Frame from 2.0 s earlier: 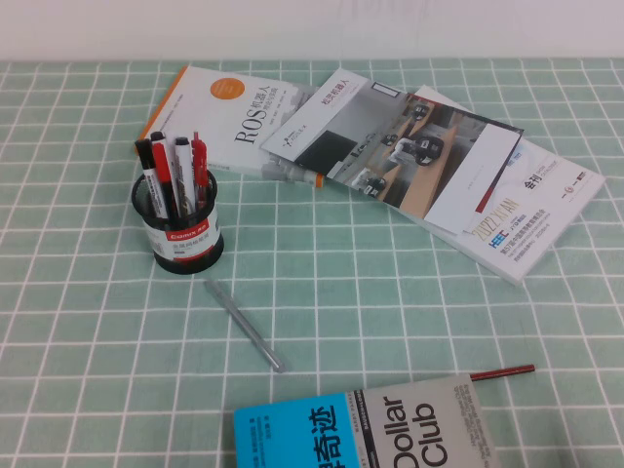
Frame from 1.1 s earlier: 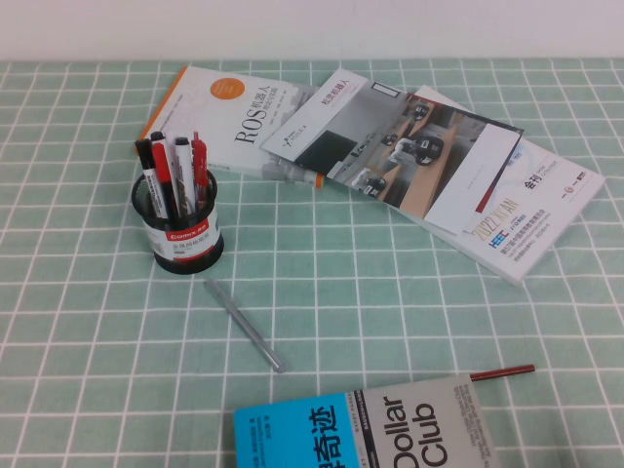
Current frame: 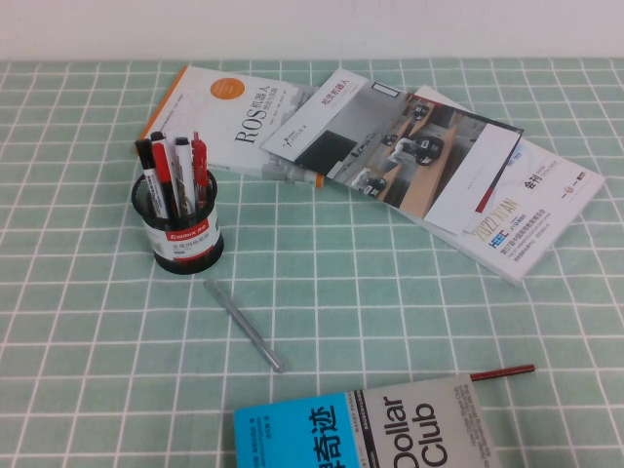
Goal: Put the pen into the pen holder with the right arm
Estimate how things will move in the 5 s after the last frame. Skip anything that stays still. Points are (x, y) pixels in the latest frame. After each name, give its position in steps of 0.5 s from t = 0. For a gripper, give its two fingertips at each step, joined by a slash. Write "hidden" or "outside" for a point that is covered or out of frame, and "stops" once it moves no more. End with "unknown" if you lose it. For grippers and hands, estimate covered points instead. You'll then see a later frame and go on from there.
silver pen: (245, 326) (245, 326) (245, 326) (245, 325) (245, 324) (246, 324) (255, 314) (247, 270) (229, 204) (200, 156) (156, 136)
black robot gripper: outside outside (527, 308)/(535, 275) (444, 312)/(456, 283) (340, 316)/(357, 293) (237, 321)/(258, 303) (246, 314)/(260, 303) (237, 268)/(248, 259) (216, 196)/(228, 186) (187, 145)/(200, 135) (144, 125)/(158, 116)

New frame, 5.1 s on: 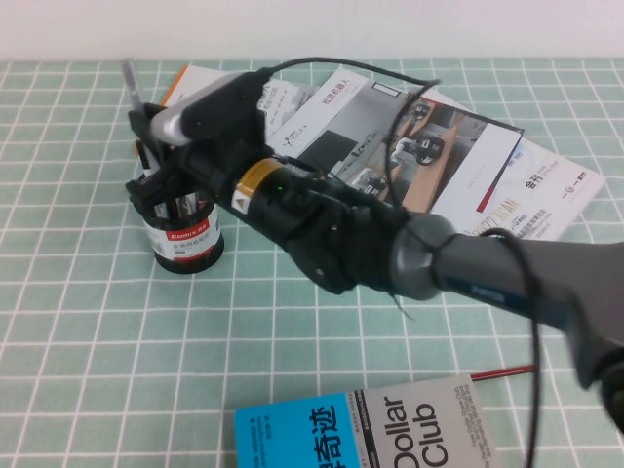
silver pen: (147, 133) (149, 156) (150, 180) (151, 194) stops
black robot gripper: (136, 121)/(149, 112) (143, 132)/(162, 118) (151, 143)/(175, 124) (221, 160)/(238, 135) (382, 188)/(374, 152) outside outside outside outside outside outside

